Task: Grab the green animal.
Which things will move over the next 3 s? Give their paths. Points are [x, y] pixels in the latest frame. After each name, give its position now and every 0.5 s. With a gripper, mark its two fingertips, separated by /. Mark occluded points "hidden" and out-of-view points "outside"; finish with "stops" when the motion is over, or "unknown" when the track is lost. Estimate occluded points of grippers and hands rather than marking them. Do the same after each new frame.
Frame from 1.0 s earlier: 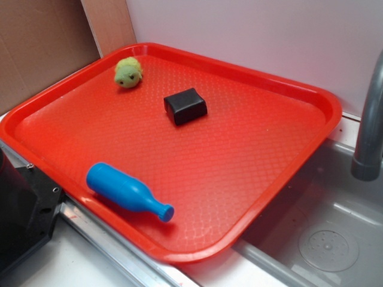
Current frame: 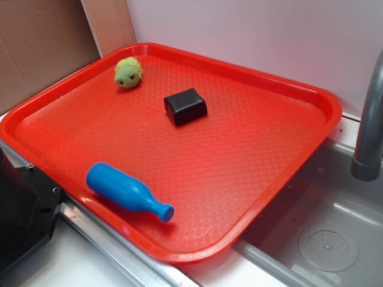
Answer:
green plush animal: [128, 73] [128, 73] [128, 73] [128, 73] [128, 72] [118, 61] [108, 51]
robot's right gripper: outside [51, 20]/[100, 9] [80, 47]/[123, 39] [102, 69]/[141, 62] [113, 79]/[145, 72] [117, 81]/[141, 75] [107, 57]/[134, 57]

